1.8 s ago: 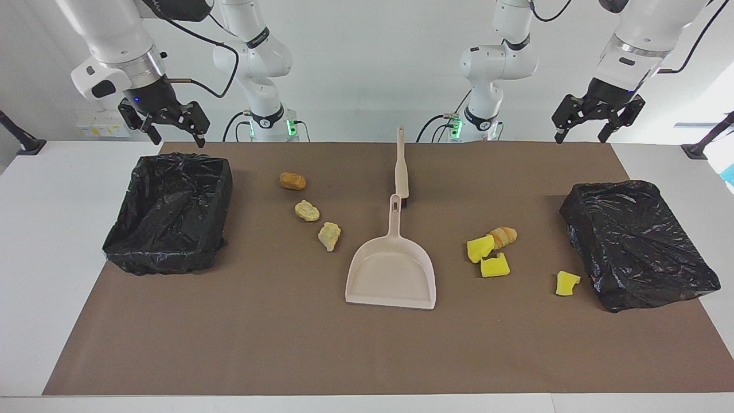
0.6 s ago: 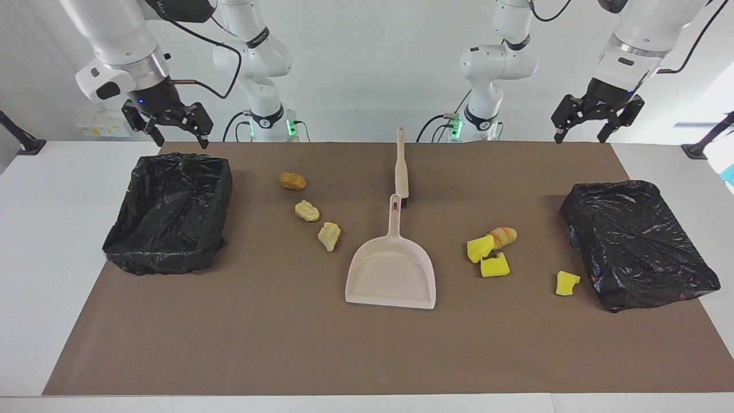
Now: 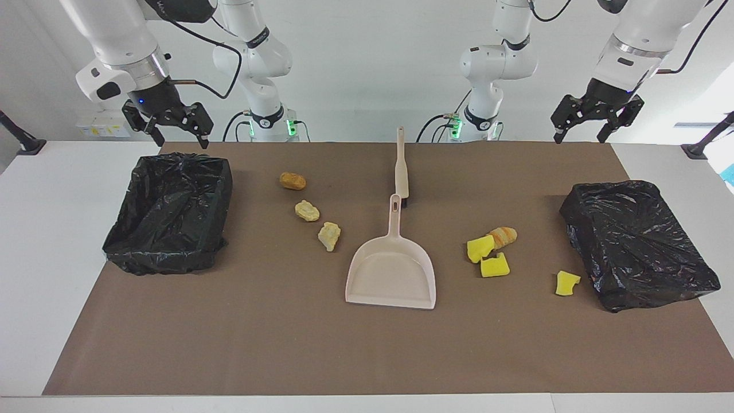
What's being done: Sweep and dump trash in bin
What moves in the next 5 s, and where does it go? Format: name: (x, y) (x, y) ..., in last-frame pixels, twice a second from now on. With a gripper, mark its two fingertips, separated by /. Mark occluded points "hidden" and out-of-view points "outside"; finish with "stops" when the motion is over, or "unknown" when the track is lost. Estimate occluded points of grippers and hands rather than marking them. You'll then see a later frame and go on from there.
beige hand brush: (401, 172) (401, 172) (401, 172) (401, 172) (401, 172) (401, 172) (401, 172) (401, 172) (402, 172) (407, 168) (433, 172)
robot's left gripper: (560, 141)/(600, 139) (560, 140)/(599, 139) (546, 139)/(586, 139) (478, 115)/(516, 121) (427, 104)/(460, 110) (399, 119)/(428, 125) (385, 143)/(411, 148) (386, 144)/(412, 148) (389, 144)/(408, 147) (395, 144)/(402, 146) (427, 131)/(436, 131)
robot's right gripper: (164, 144)/(204, 146) (164, 144)/(205, 146) (167, 145)/(208, 147) (179, 150)/(220, 151) (221, 176)/(260, 176) (286, 205)/(322, 207) (343, 215)/(375, 219) (353, 216)/(385, 221) stops

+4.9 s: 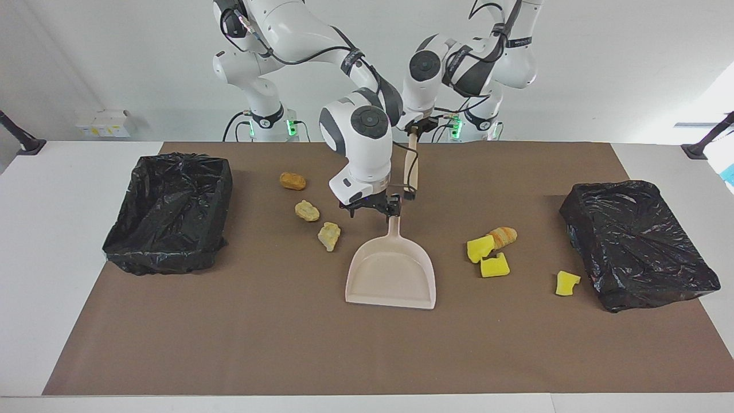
beige dustpan: (391, 266) (391, 266) (391, 266) (391, 266) (391, 266) (388, 267) (384, 263) (382, 250) (379, 245) stops
beige hand brush: (411, 165) (490, 187) (569, 209) (579, 239) (580, 252) (555, 256) (520, 250) (515, 224) (528, 212) (529, 210) (534, 208)
yellow sponge piece: (481, 247) (481, 247) (481, 247) (481, 247) (481, 247) (481, 247) (479, 246) (466, 239) stops
yellow sponge piece: (494, 266) (494, 266) (494, 266) (494, 266) (494, 266) (494, 266) (492, 265) (470, 256) stops
yellow sponge piece: (567, 282) (567, 282) (567, 282) (567, 282) (565, 282) (553, 281) (525, 275) (511, 251) (525, 239) (517, 236) (514, 236)
robot's left gripper: (409, 134)/(417, 135) (482, 144)/(491, 142) (545, 177)/(554, 175) (557, 206)/(568, 204) (560, 217)/(571, 215) (546, 221)/(556, 220) (504, 214)/(514, 214) (492, 183)/(501, 183) (510, 175)/(519, 174) (504, 175)/(512, 174) (528, 175)/(536, 174)
robot's right gripper: (354, 216)/(386, 221) (368, 213)/(400, 217) (385, 212)/(415, 214) (382, 218)/(406, 220) (385, 219)/(403, 220) (383, 219)/(393, 220) (352, 213)/(363, 210) (338, 215)/(344, 207) (329, 231)/(332, 222) stops

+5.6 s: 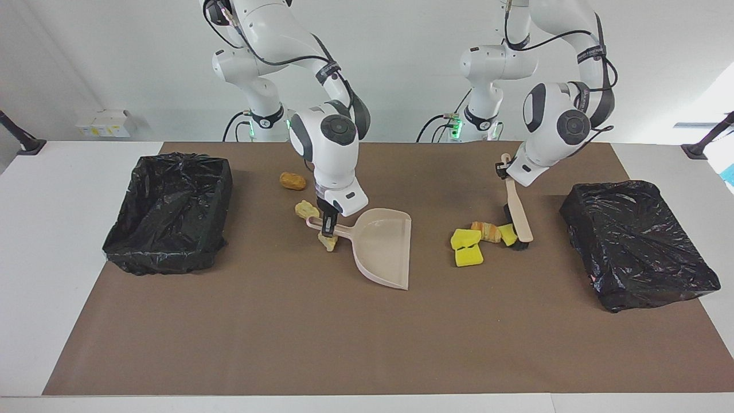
beige dustpan: (377, 244) (386, 243) (391, 241) (392, 241) (391, 239) (391, 237) (391, 236) (391, 235) (390, 234) (388, 235) (384, 237)
beige hand brush: (517, 209) (482, 215) (449, 212) (462, 211) (485, 222) (452, 212) (436, 207) (485, 229) (464, 244) (441, 227) (446, 209)
yellow sponge piece: (466, 239) (446, 245) (422, 250) (412, 252) (414, 251) (405, 252) (397, 252) (396, 251) (392, 249) (385, 243) (374, 238)
yellow sponge piece: (469, 256) (460, 266) (443, 270) (435, 271) (436, 271) (434, 270) (432, 270) (432, 270) (426, 266) (409, 258) (395, 254)
yellow sponge piece: (508, 234) (473, 244) (443, 246) (436, 247) (440, 249) (426, 245) (413, 241) (413, 239) (412, 239) (408, 235) (403, 232)
striped toy croissant: (487, 232) (461, 229) (438, 227) (432, 228) (435, 229) (428, 226) (423, 222) stops
robot's left gripper: (503, 178)/(511, 177) (468, 185)/(475, 184) (431, 184)/(439, 184) (450, 171)/(459, 171) (479, 188)/(488, 188) (442, 177)/(451, 178) (425, 165)/(434, 167) (492, 198)/(501, 200) (466, 211)/(475, 214) (440, 194)/(448, 197) (453, 174)/(461, 173)
robot's right gripper: (329, 236)/(330, 227) (336, 240)/(337, 231) (343, 240)/(343, 231) (343, 240)/(343, 231) (342, 239)/(342, 230) (341, 234)/(342, 225) (341, 234)/(342, 225) (340, 230)/(341, 222) (340, 223)/(342, 215) stops

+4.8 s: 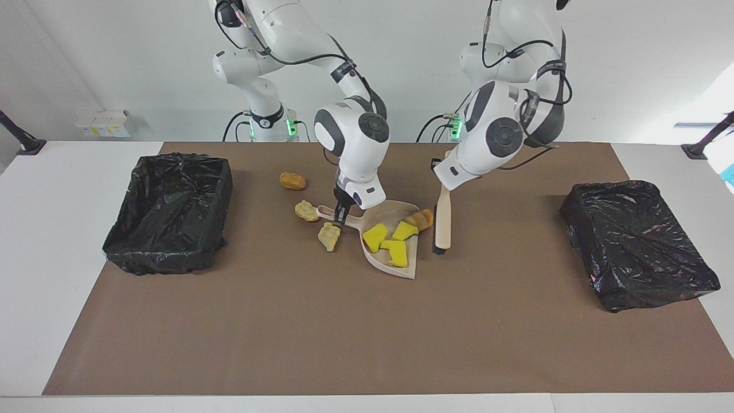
beige dustpan: (385, 235) (382, 239) (386, 239) (388, 240) (367, 234) (307, 223) (218, 210) (155, 196) (132, 191) (121, 183) (115, 175)
beige hand brush: (443, 213) (449, 202) (431, 206) (428, 208) (464, 196) (498, 191) (452, 185) (412, 182) (401, 185) stops
yellow sponge piece: (375, 236) (372, 240) (377, 240) (381, 240) (358, 233) (300, 223) (208, 209) (146, 195) (131, 193) (145, 197) (169, 199)
yellow sponge piece: (396, 252) (393, 256) (406, 260) (415, 263) (392, 259) (336, 249) (242, 238) (180, 225) (165, 225) (177, 227) (180, 229)
yellow sponge piece: (404, 231) (401, 234) (401, 240) (400, 244) (379, 239) (321, 227) (230, 214) (169, 201) (156, 202) (169, 204) (178, 210)
striped toy croissant: (419, 220) (417, 224) (406, 227) (395, 228) (374, 222) (318, 209) (232, 197) (173, 185) (154, 183) (161, 183) (184, 189)
robot's left gripper: (441, 176)/(450, 178) (435, 169)/(443, 168) (407, 173)/(415, 174) (419, 176)/(428, 176) (457, 157)/(467, 158) (488, 153)/(497, 153) (440, 151)/(450, 151) (388, 152)/(396, 152) (391, 158)/(399, 158) (391, 159)/(403, 159) (401, 174)/(428, 171)
robot's right gripper: (336, 225)/(339, 217) (333, 229)/(335, 221) (338, 234)/(340, 226) (338, 235)/(339, 226) (315, 227)/(317, 218) (251, 218)/(254, 208) (150, 203)/(155, 193) (70, 178)/(77, 168) (66, 172)/(72, 162) (51, 157)/(56, 147) (41, 144)/(47, 133)

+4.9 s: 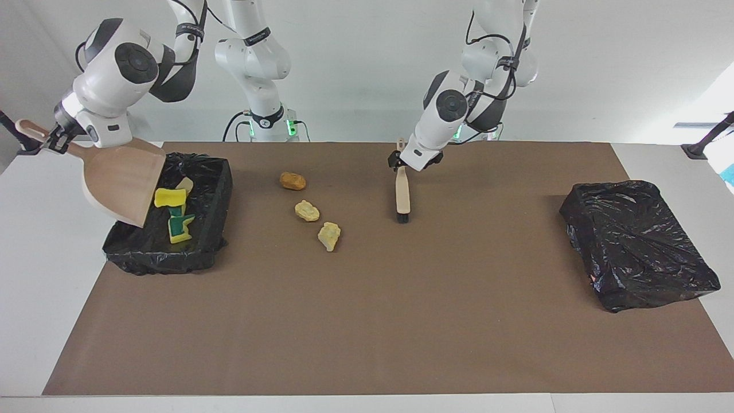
beige dustpan: (117, 178) (122, 172) (179, 198) (233, 233) (290, 264) (350, 278) (392, 288) (395, 298) stops
robot's left gripper: (395, 170)/(422, 167) (457, 198)/(485, 193) (529, 189)/(562, 190) (549, 145)/(587, 146) (548, 140)/(586, 140) (552, 144)/(591, 144) (559, 150)/(598, 151) stops
robot's right gripper: (47, 148)/(52, 138) (50, 140)/(57, 131) (117, 160)/(127, 153) (199, 186)/(210, 181) (275, 212)/(287, 210) (344, 225)/(355, 224) (387, 237)/(397, 238) (389, 247)/(400, 247) (375, 241)/(407, 242) (358, 215)/(393, 218) (378, 180)/(409, 182)

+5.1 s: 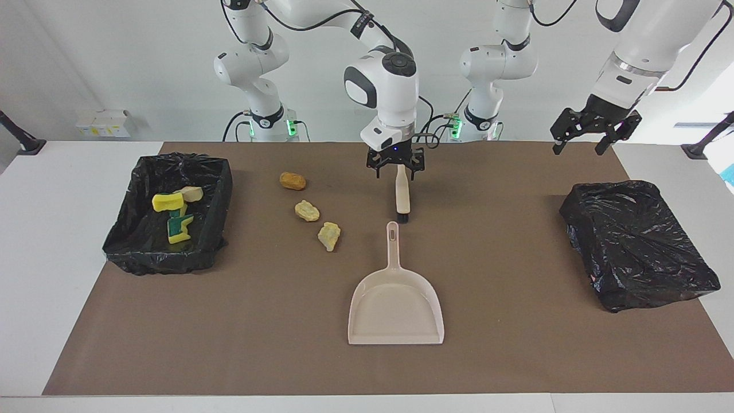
beige dustpan: (396, 302) (396, 302) (396, 302) (396, 302) (396, 302) (396, 302) (396, 302) (395, 302) (410, 311) (439, 295) (463, 246)
beige hand brush: (403, 186) (403, 186) (403, 186) (399, 186) (384, 182) (338, 182) (293, 175) (286, 166) (295, 176) (305, 197) (293, 196)
brown nugget: (292, 180) (292, 180) (292, 180) (292, 180) (292, 180) (292, 180) (292, 180) (292, 179) (297, 187) (293, 198) (296, 204)
robot's left gripper: (559, 151)/(598, 152) (554, 155)/(593, 156) (512, 194)/(550, 194) (444, 213)/(479, 217) (387, 233)/(421, 237) (379, 240)/(411, 243) (379, 245)/(411, 247) (385, 249)/(406, 250) (403, 254)/(414, 255) (458, 238)/(469, 242) (511, 202)/(520, 211)
robot's right gripper: (380, 177)/(411, 179) (387, 165)/(415, 167) (387, 161)/(411, 163) (394, 161)/(407, 162) (391, 157)/(398, 158) (351, 149)/(358, 152) (307, 150)/(313, 156) (311, 140)/(316, 145) (315, 152)/(321, 156) (323, 170)/(329, 174) (308, 167)/(316, 170)

